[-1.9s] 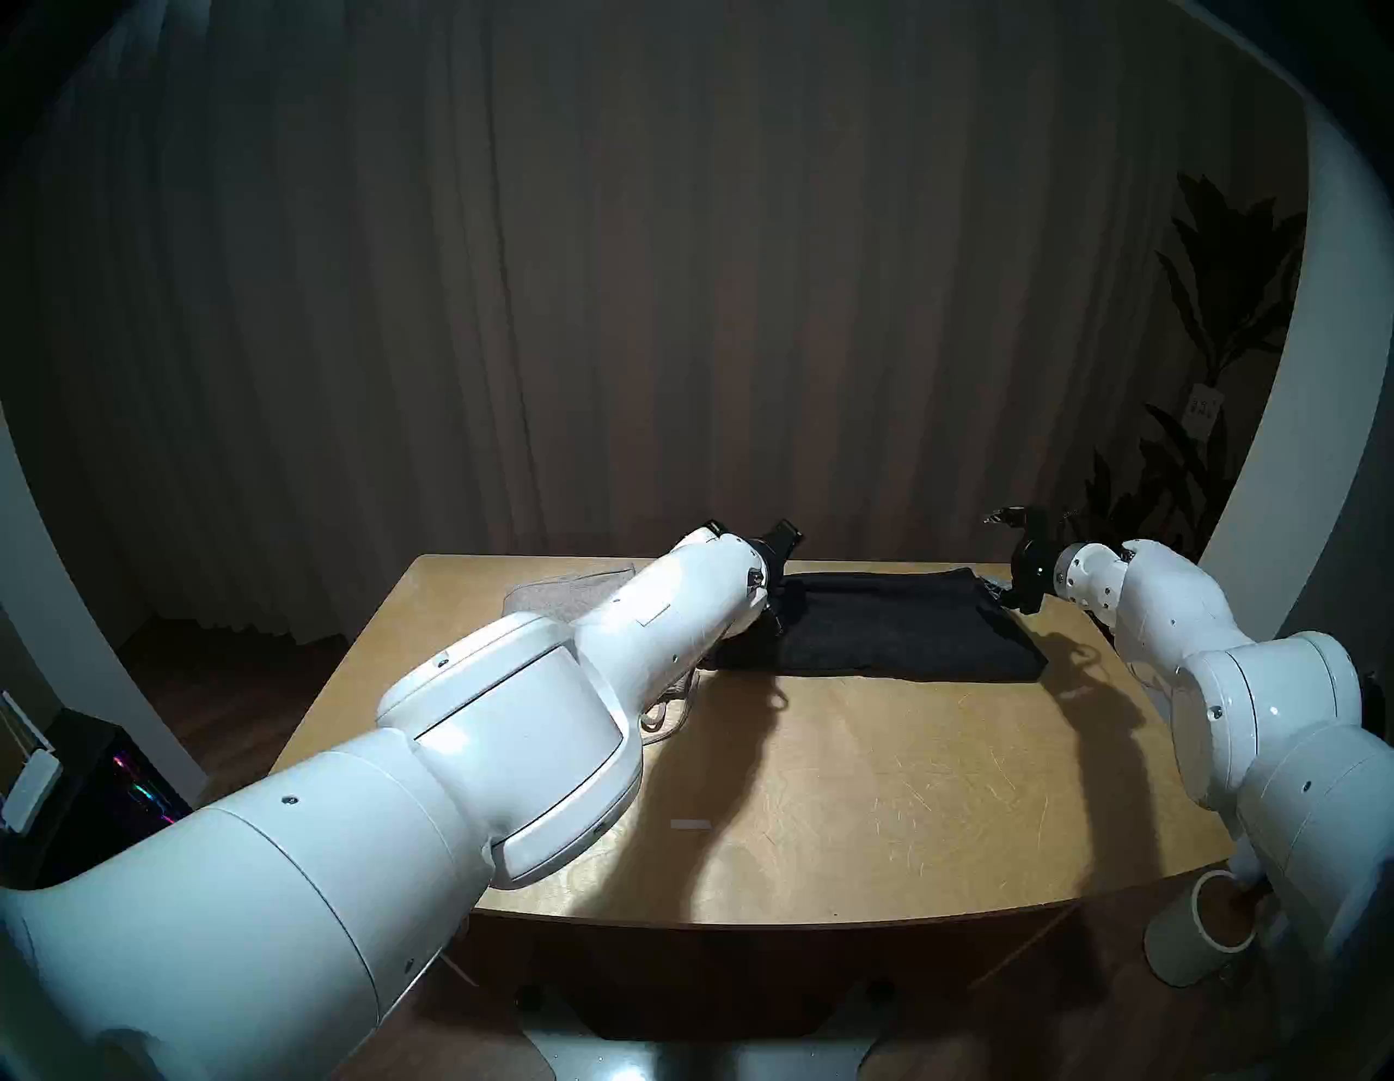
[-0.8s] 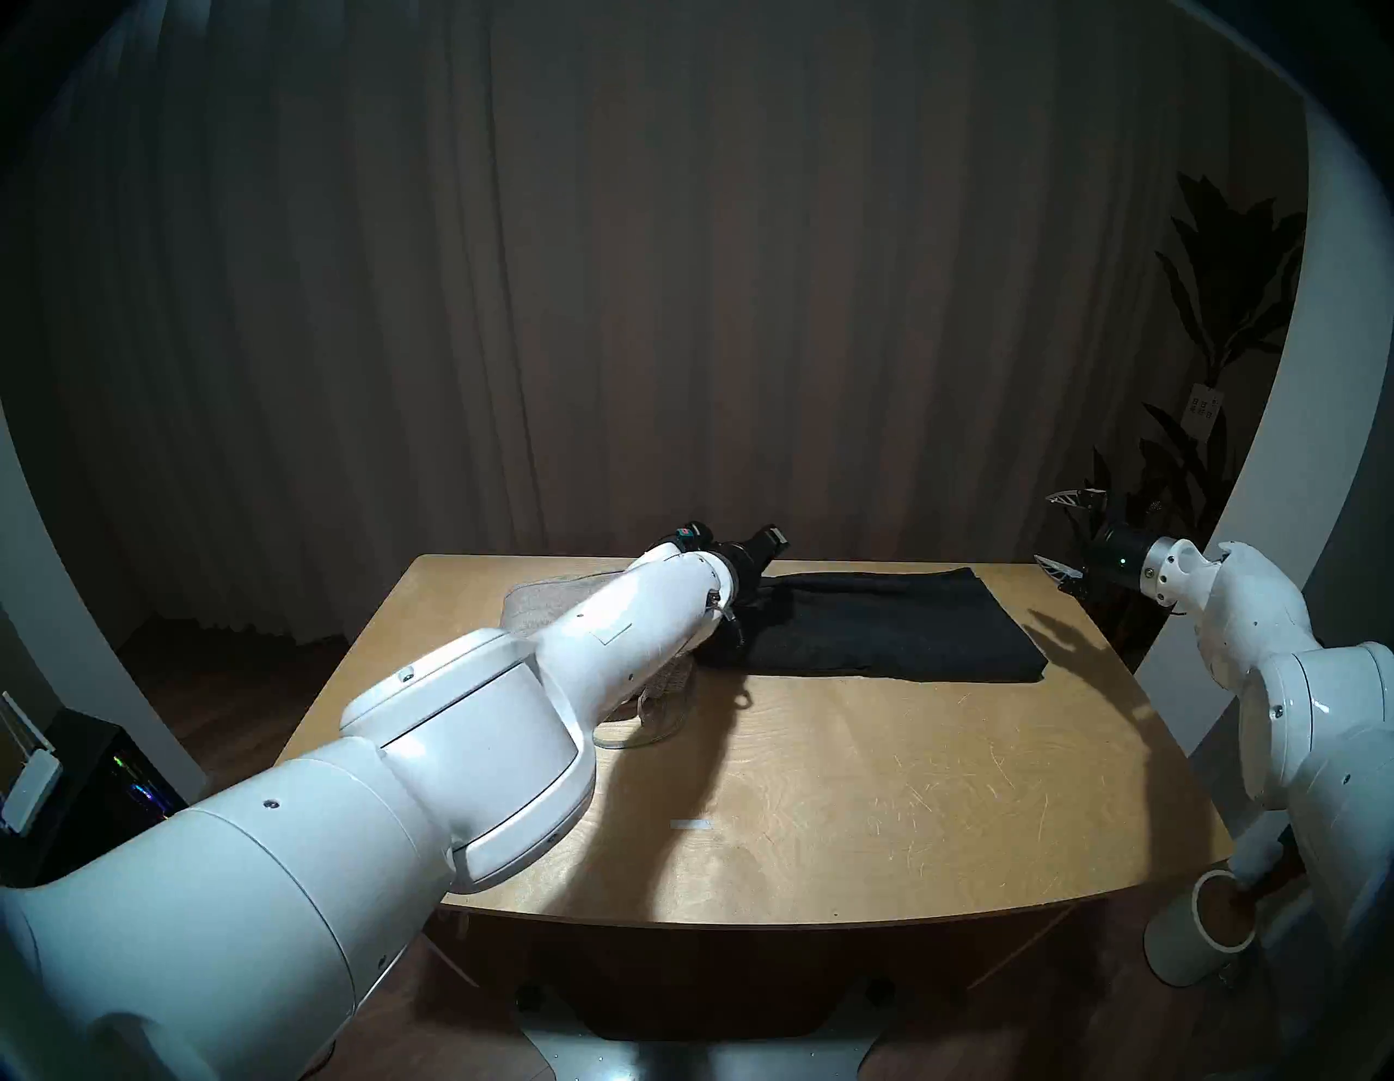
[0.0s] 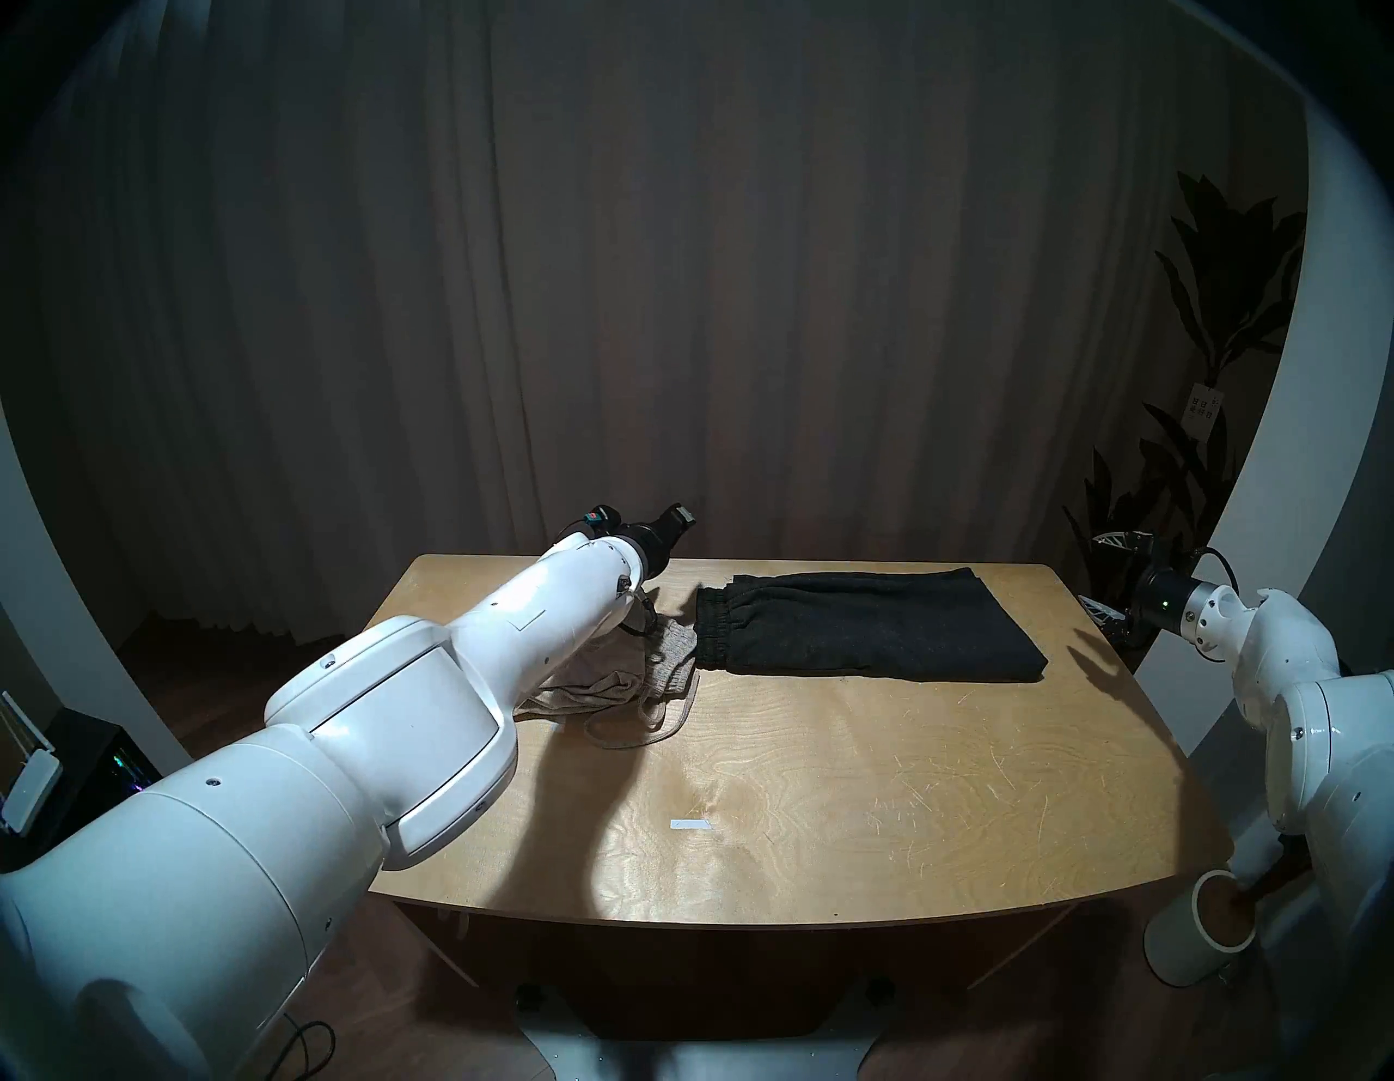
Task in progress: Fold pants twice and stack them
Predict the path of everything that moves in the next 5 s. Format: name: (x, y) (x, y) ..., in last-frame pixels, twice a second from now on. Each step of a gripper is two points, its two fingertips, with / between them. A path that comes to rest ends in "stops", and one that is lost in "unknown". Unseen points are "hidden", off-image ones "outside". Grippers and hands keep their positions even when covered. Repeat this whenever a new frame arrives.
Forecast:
robot's left gripper: (655, 549)/(689, 517) (610, 534)/(643, 503) (568, 527)/(599, 495) (553, 525)/(584, 494) (536, 532)/(566, 502) (521, 534)/(549, 503) (510, 540)/(536, 508) (511, 543)/(535, 512) (516, 546)/(538, 514) stops
robot's right gripper: (1082, 593)/(1097, 540) (1073, 587)/(1089, 535) (1054, 564)/(1076, 513) (1062, 586)/(1086, 536) (1064, 607)/(1088, 557) (1065, 612)/(1090, 562) (1062, 619)/(1088, 570) (1058, 632)/(1084, 584) (1063, 631)/(1089, 583) (1051, 643)/(1073, 593) (1043, 648)/(1060, 598)

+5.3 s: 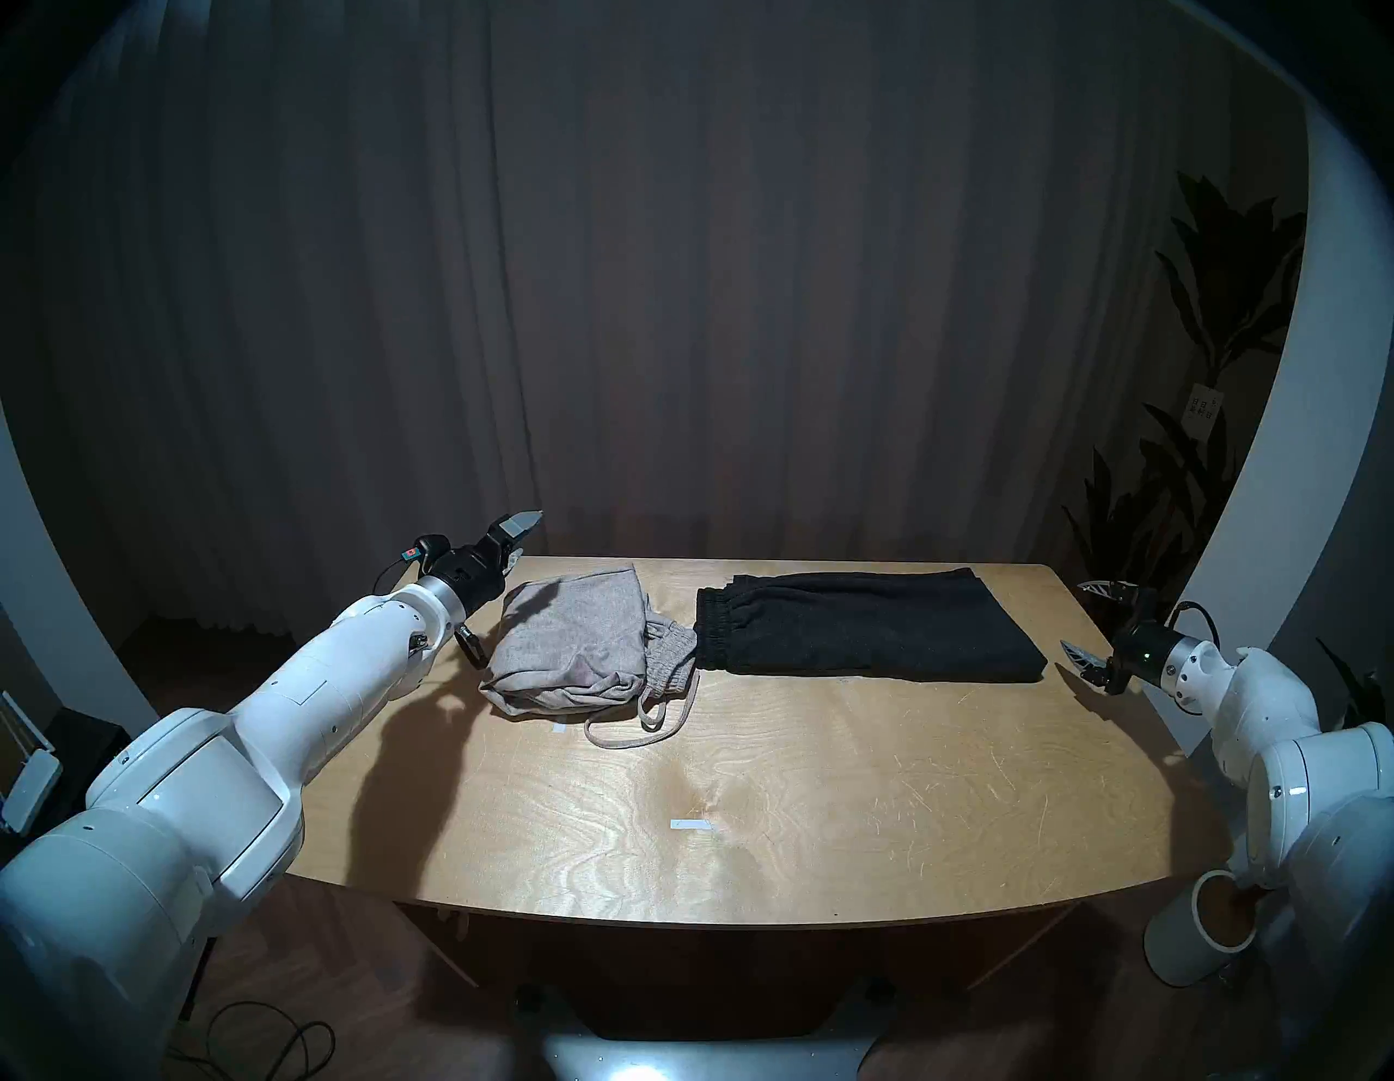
robot's left gripper: (524, 548)/(540, 516) (526, 550)/(540, 518) (527, 555)/(539, 523) (528, 559)/(538, 527) (530, 562)/(538, 530) (533, 562)/(539, 530) (533, 566)/(537, 534) (532, 570)/(534, 538) (534, 571)/(533, 538) (535, 574)/(532, 541) (532, 581)/(528, 549)
robot's right gripper: (1064, 638)/(1081, 587) (1074, 639)/(1092, 588) (1066, 653)/(1089, 603) (1080, 637)/(1109, 590) (1086, 637)/(1120, 593) (1076, 627)/(1114, 586) (1086, 591)/(1126, 549) (1078, 591)/(1115, 547) (1066, 610)/(1097, 563) (1056, 631)/(1080, 583) (1059, 636)/(1078, 586)

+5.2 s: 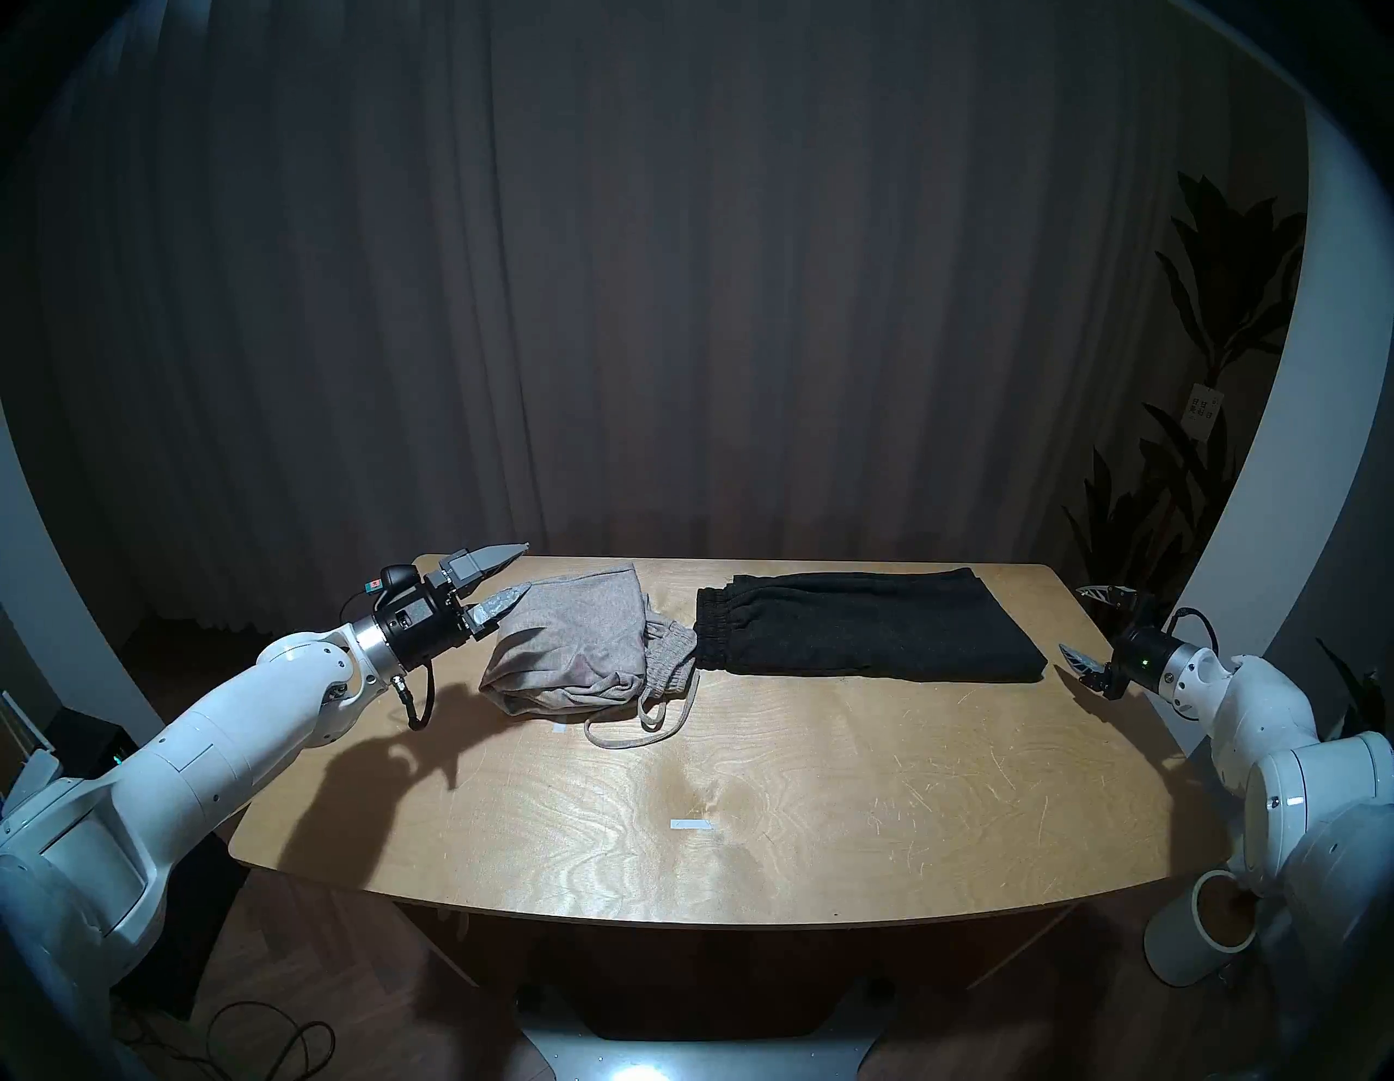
robot's left gripper: (530, 584)/(525, 552) (526, 591)/(519, 558) (517, 593)/(509, 560) (512, 594)/(502, 562) (509, 594)/(497, 563) (507, 597)/(494, 566) (504, 610)/(489, 579) (499, 633)/(485, 603) (497, 653)/(482, 623) stops
robot's right gripper: (1061, 643)/(1078, 592) (1058, 667)/(1068, 615) (1037, 675)/(1042, 623) (1016, 671)/(1017, 620) (999, 667)/(997, 616) (991, 660)/(990, 610) (991, 641)/(991, 625) (997, 622)/(997, 620) (994, 601)/(995, 599) (993, 648)/(1002, 598) (1012, 650)/(1028, 601)

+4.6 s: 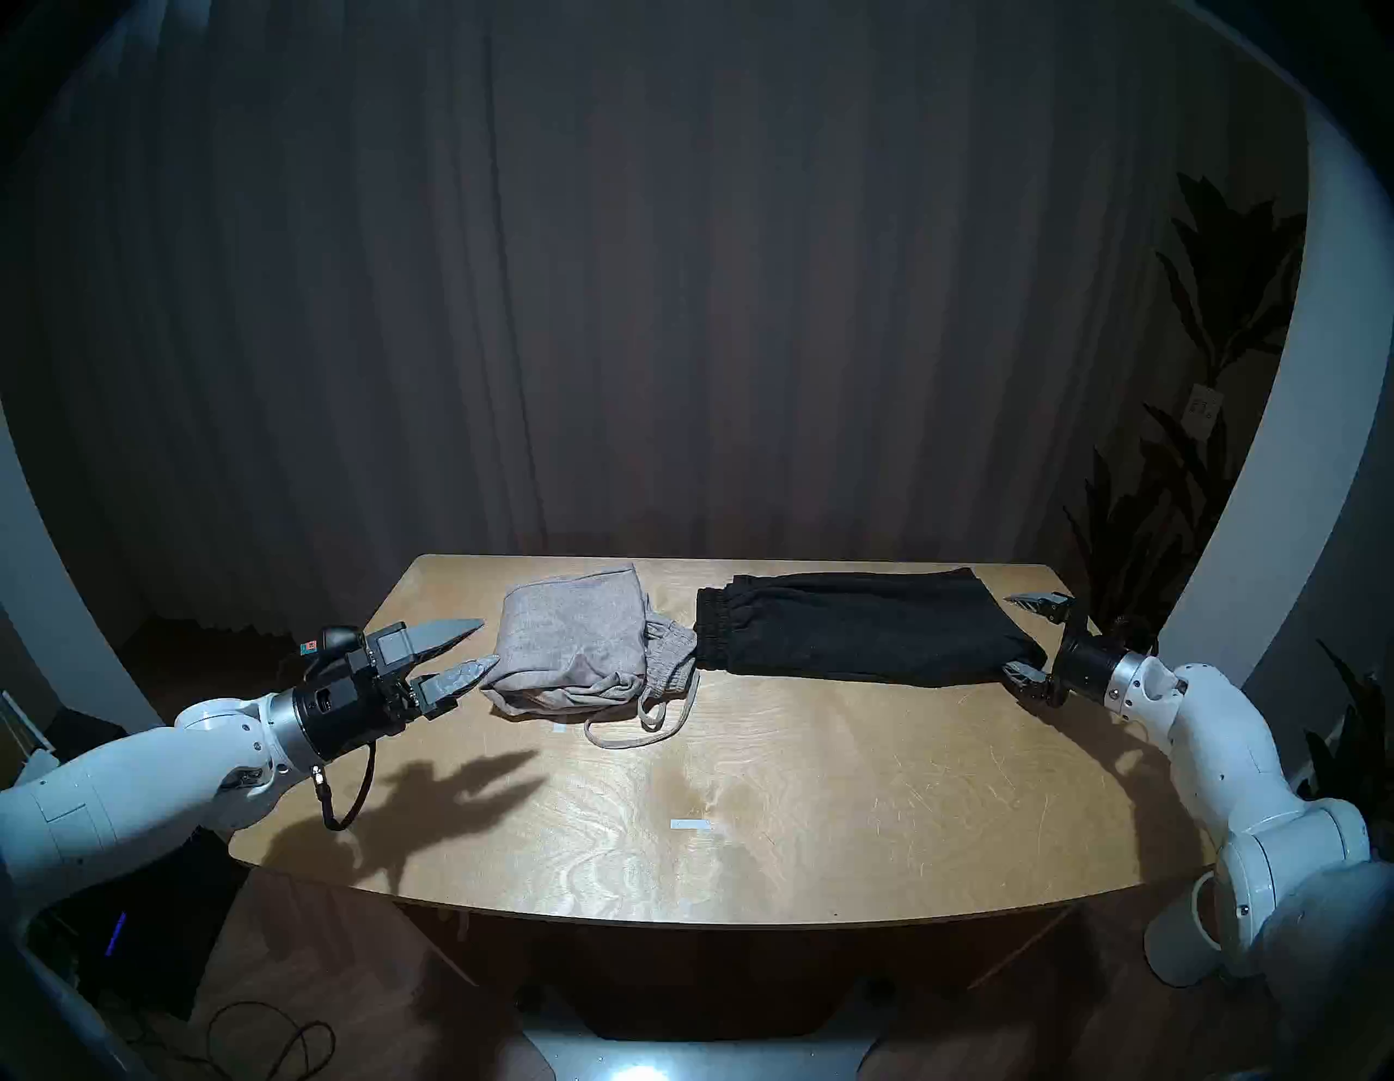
robot's right gripper: (994, 650)/(1005, 600) (1017, 651)/(1035, 603) (1038, 667)/(1061, 620) (1043, 651)/(1075, 607) (1040, 642)/(1072, 599) (1040, 652)/(1071, 609) (1062, 628)/(1092, 584) (1057, 671)/(1079, 625) (1051, 661)/(1070, 612) (1028, 647)/(1044, 598) (1010, 670)/(1028, 620)

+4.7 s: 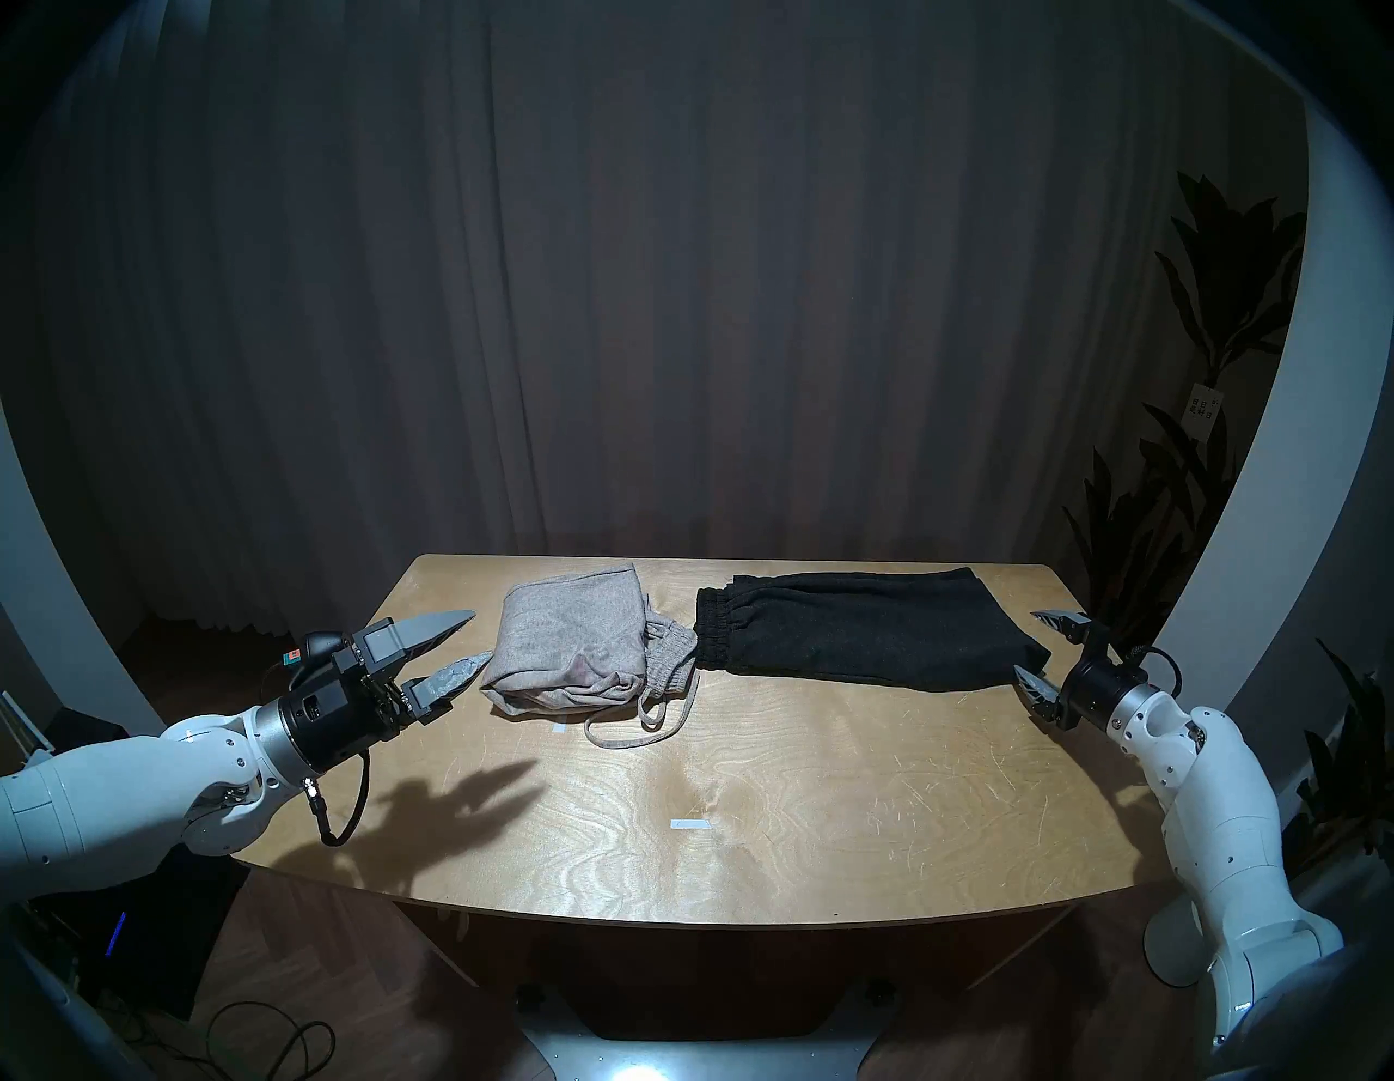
robot's left gripper: (492, 654)/(474, 619) (500, 649)/(481, 613) (513, 645)/(493, 607) (523, 641)/(504, 602) (530, 627)/(514, 589) (538, 626)/(529, 593) (542, 623)/(541, 593) (532, 620)/(537, 593) (520, 619)/(532, 589) (532, 617)/(547, 584) (540, 619)/(557, 583)
robot's right gripper: (1014, 664)/(1030, 615) (1019, 661)/(1041, 612) (1036, 666)/(1064, 620) (1032, 667)/(1065, 623) (1027, 667)/(1063, 622) (1022, 668)/(1050, 619) (1039, 694)/(1060, 638) (1033, 688)/(1053, 631) (1022, 689)/(1035, 634) (1011, 692)/(1016, 638) (1026, 688)/(1027, 635)

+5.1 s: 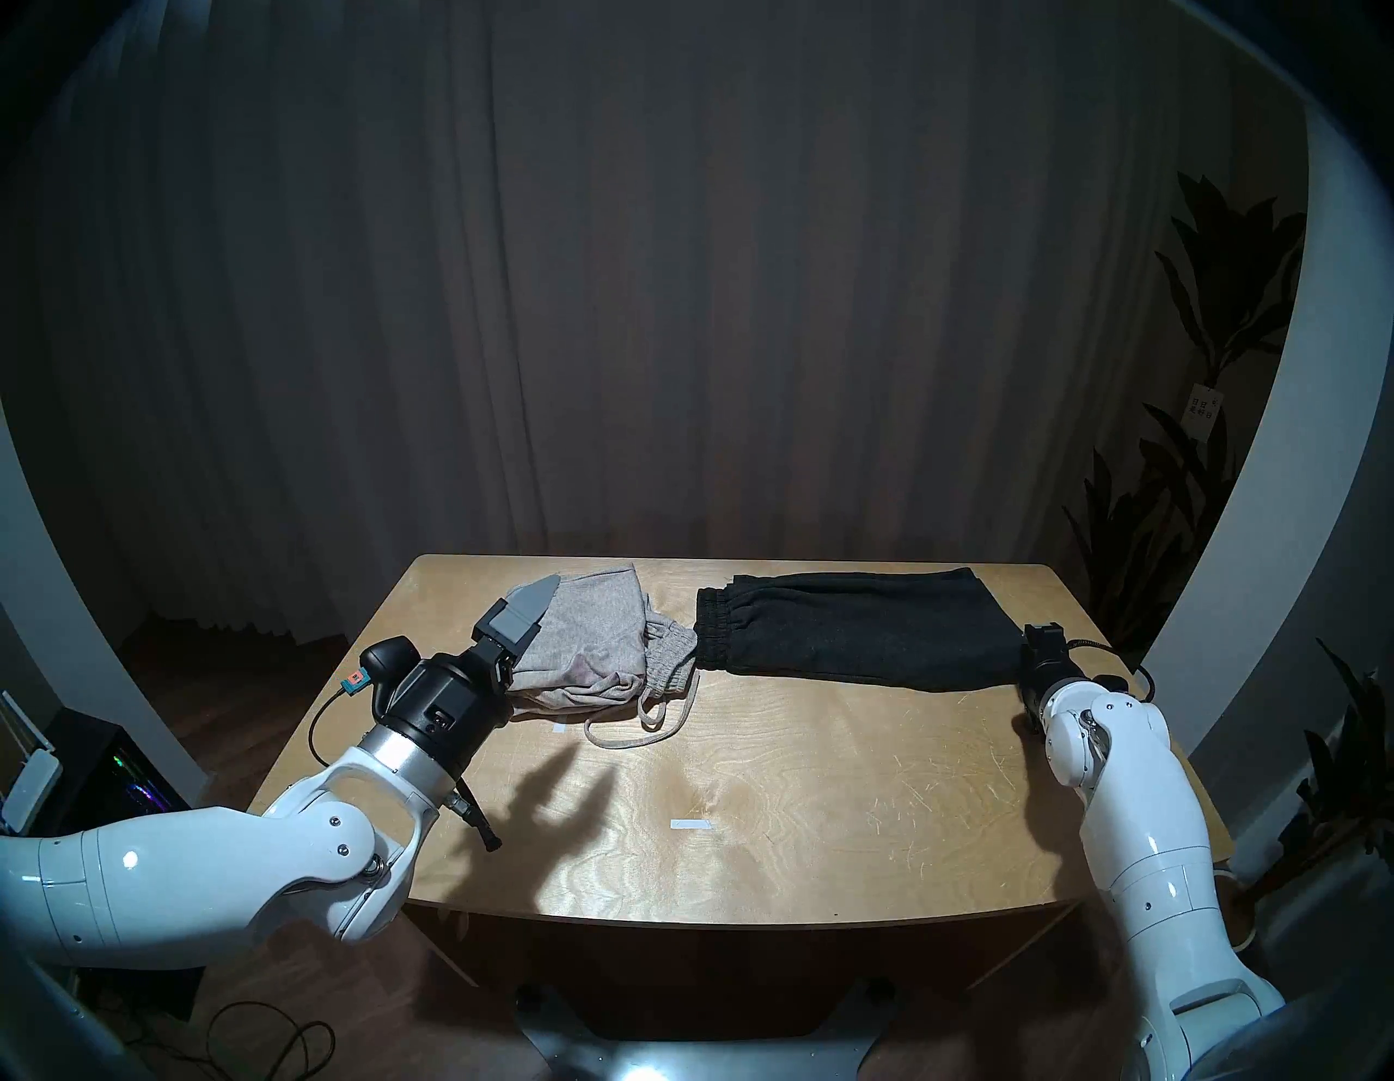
black pants: (869, 630) (869, 630) (869, 630) (867, 630) (863, 629) (858, 628) (850, 627) (832, 626) (815, 626) (804, 627) (793, 629)
robot's left gripper: (540, 619)/(558, 584) (533, 627)/(551, 591) (536, 632)/(553, 595) (538, 633)/(556, 596) (539, 629)/(556, 592) (539, 628)/(555, 591) (530, 630)/(543, 592) (505, 650)/(515, 611) (471, 667)/(480, 627) (445, 677)/(450, 636) (420, 692)/(419, 651)
robot's right gripper: (1024, 685)/(1025, 632) (1018, 675)/(1016, 623) (1021, 669)/(1018, 620) (1016, 655)/(1013, 607) (1004, 646)/(1004, 636) (1006, 629)/(1006, 625) (985, 596)/(984, 592) (915, 570)/(913, 567) (861, 563)/(859, 560) (789, 558)/(787, 556) (728, 576)/(725, 575)

